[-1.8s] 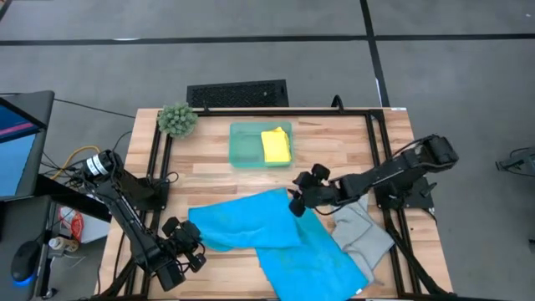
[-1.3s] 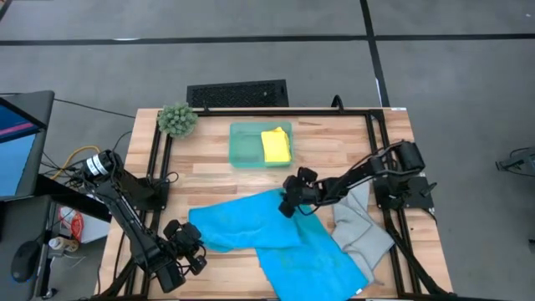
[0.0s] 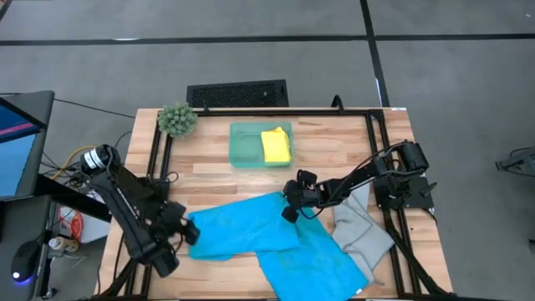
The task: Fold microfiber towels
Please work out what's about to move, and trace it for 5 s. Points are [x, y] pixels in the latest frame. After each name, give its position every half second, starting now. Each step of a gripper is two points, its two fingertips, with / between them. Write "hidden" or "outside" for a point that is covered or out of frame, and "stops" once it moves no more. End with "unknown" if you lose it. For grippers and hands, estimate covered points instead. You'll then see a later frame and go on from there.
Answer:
small blue microfiber towel: [244, 227] [244, 227] [244, 227] [244, 226] [244, 224] [247, 223] [256, 189] [255, 156] [262, 180] [266, 196] [266, 198]
robot's left gripper: [180, 207]/[192, 214] [185, 210]/[196, 216] [190, 212]/[194, 214] [194, 212]/[194, 212] [195, 213]/[195, 213] [199, 213]/[199, 213] [203, 180]/[203, 180] [198, 147]/[198, 147] [209, 187]/[209, 187] [212, 209]/[212, 209] [212, 197]/[212, 197]
robot's right gripper: [285, 196]/[285, 195] [284, 196]/[285, 195] [285, 196]/[286, 194] [280, 190]/[284, 183] [281, 190]/[284, 186] [282, 187]/[283, 187] [300, 151]/[300, 151] [313, 132]/[313, 131] [316, 178]/[316, 177] [320, 198]/[320, 198] [314, 176]/[315, 176]

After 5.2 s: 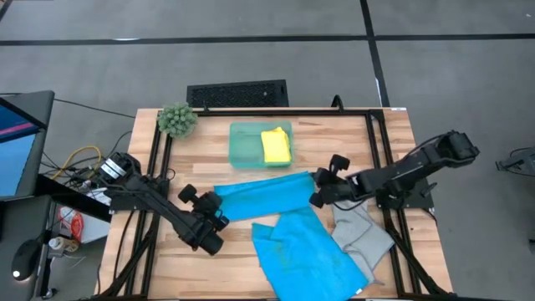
small blue microfiber towel: [265, 197] [265, 196] [266, 194] [267, 192] [267, 192] [266, 192] [265, 193] [264, 193] [255, 194] [245, 195] [241, 196]
robot's left gripper: [211, 196]/[211, 196] [211, 193]/[211, 193] [213, 189]/[214, 189] [207, 188]/[212, 191] [223, 180]/[229, 185] [222, 188]/[226, 191] [224, 197]/[227, 200] [225, 199]/[229, 202] [228, 199]/[231, 202] [230, 206]/[233, 209] [216, 216]/[219, 219]
robot's right gripper: [312, 174]/[312, 173] [309, 172]/[310, 171] [309, 171]/[309, 170] [307, 172]/[309, 169] [306, 169]/[311, 161] [313, 185]/[321, 179] [307, 190]/[313, 186] [303, 188]/[303, 187] [284, 190]/[284, 190] [251, 192]/[252, 191] [234, 193]/[235, 192]

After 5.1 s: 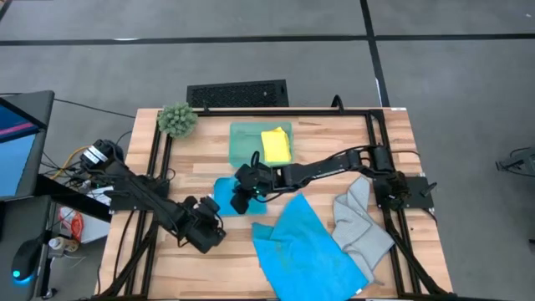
robot's right gripper: [233, 191]/[233, 191] [228, 194]/[229, 193] [221, 196]/[226, 188] [238, 193]/[243, 183] [236, 190]/[241, 181] [235, 191]/[240, 182] [236, 189]/[237, 187] [237, 192]/[242, 183] [238, 193]/[241, 188] [237, 193]/[239, 188] [235, 193]/[240, 183]

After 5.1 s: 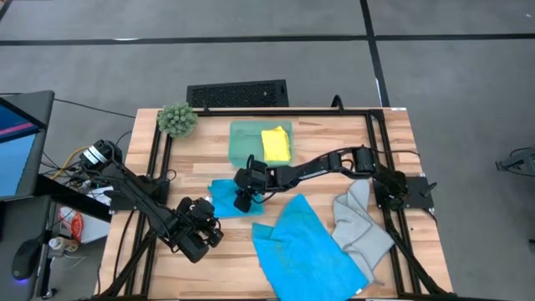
robot's left gripper: [214, 215]/[218, 218] [214, 215]/[218, 218] [214, 216]/[217, 219] [213, 219]/[217, 222] [200, 201]/[206, 203] [199, 195]/[208, 195] [205, 191]/[214, 192] [210, 190]/[216, 190] [216, 192]/[216, 192] [232, 186]/[232, 186] [219, 184]/[219, 184]
robot's right gripper: [235, 193]/[239, 184] [233, 190]/[234, 189] [222, 206]/[223, 203] [224, 214]/[226, 204] [245, 211]/[246, 200] [275, 203]/[275, 192] [293, 204]/[294, 192] [299, 211]/[300, 200] stops

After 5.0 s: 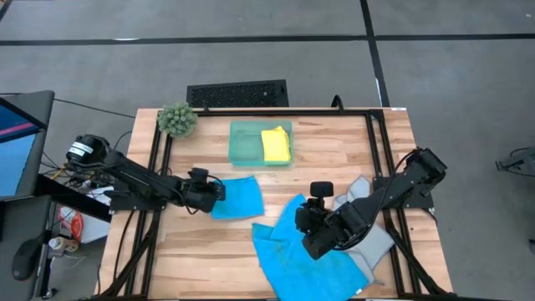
small blue microfiber towel: [237, 197] [237, 197] [238, 197] [238, 197] [242, 194] [242, 193] [242, 193] [241, 193] [244, 193] [252, 195] [257, 197]
robot's left gripper: [219, 184]/[219, 184] [219, 184]/[219, 184] [219, 184]/[219, 184] [219, 184]/[219, 184] [219, 183]/[219, 183] [221, 181]/[221, 181] [216, 180]/[224, 183] [219, 181]/[226, 186] [223, 194]/[230, 199] [232, 200]/[239, 204] [239, 202]/[246, 207]
robot's right gripper: [300, 211]/[301, 203] [270, 198]/[272, 190] [253, 184]/[258, 175] [252, 182]/[254, 177] [256, 178]/[257, 175] [258, 178]/[261, 173] [259, 190]/[264, 180] [264, 191]/[272, 183] [262, 194]/[271, 187] [274, 192]/[283, 185] [276, 194]/[285, 187]

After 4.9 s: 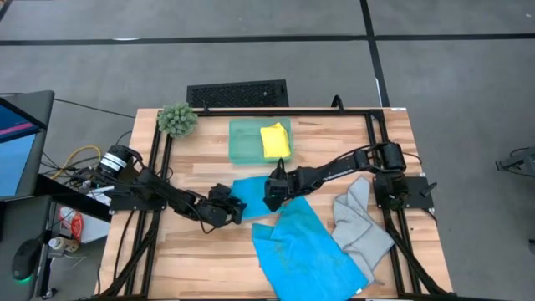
small blue microfiber towel: [257, 197] [257, 197] [253, 198] [249, 199] [248, 201] [248, 204] [249, 208] [248, 209] stops
robot's left gripper: [239, 201]/[245, 206] [239, 203]/[246, 207] [240, 202]/[247, 207] [241, 201]/[248, 206] [242, 202]/[248, 206] [243, 207]/[249, 211] [243, 208]/[248, 213] [243, 207]/[249, 212] [238, 217]/[244, 221] [231, 204]/[235, 209] [246, 218]/[250, 224]
robot's right gripper: [276, 194]/[284, 187] [280, 191]/[280, 191] [268, 194]/[268, 194] [252, 198]/[252, 198] [245, 197]/[246, 197] [243, 197]/[245, 195] [247, 201]/[251, 197] [254, 208]/[258, 203] [251, 213]/[254, 209] stops

